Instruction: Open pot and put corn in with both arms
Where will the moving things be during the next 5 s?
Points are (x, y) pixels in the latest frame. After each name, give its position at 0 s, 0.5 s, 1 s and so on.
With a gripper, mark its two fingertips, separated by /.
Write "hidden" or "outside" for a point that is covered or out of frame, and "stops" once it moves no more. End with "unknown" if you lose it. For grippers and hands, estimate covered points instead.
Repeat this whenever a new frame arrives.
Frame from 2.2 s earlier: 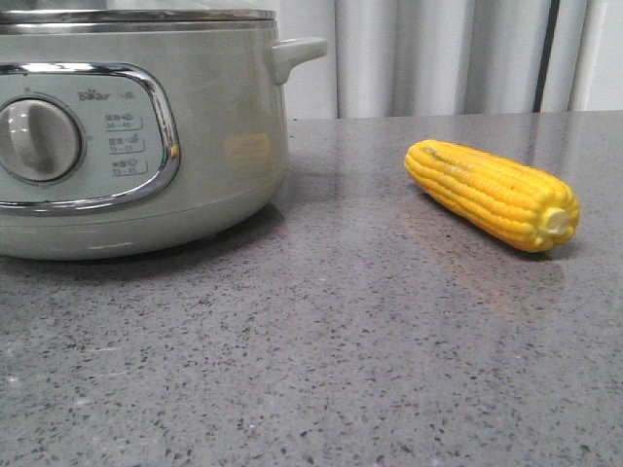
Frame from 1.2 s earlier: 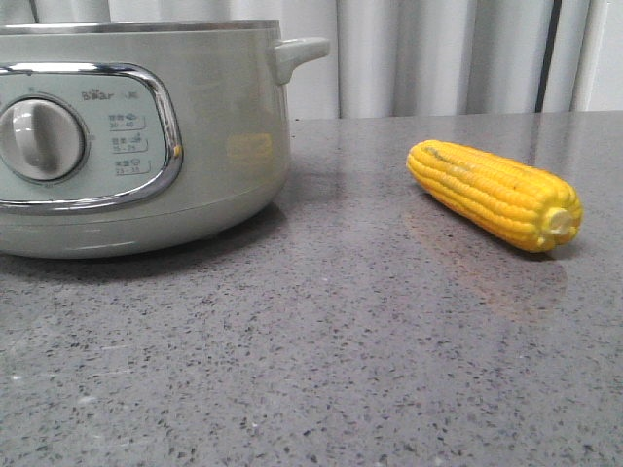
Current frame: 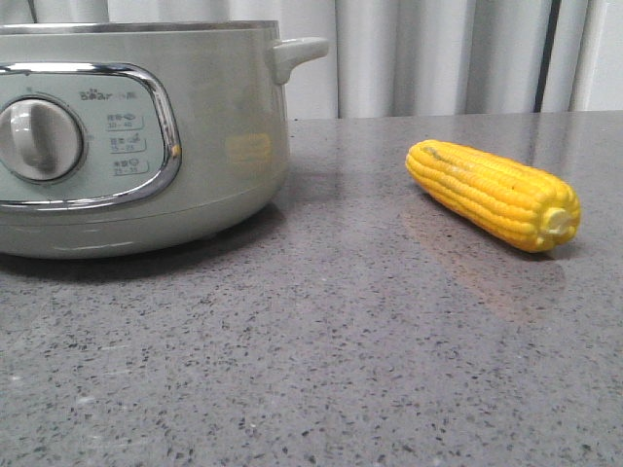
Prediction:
yellow corn cob: (494, 196) (494, 196) (494, 196) (464, 76) hidden hidden hidden hidden hidden hidden hidden
right gripper: outside outside (467, 128)/(559, 135) (443, 61)/(512, 63) outside (92, 22)/(185, 27) outside outside outside outside outside

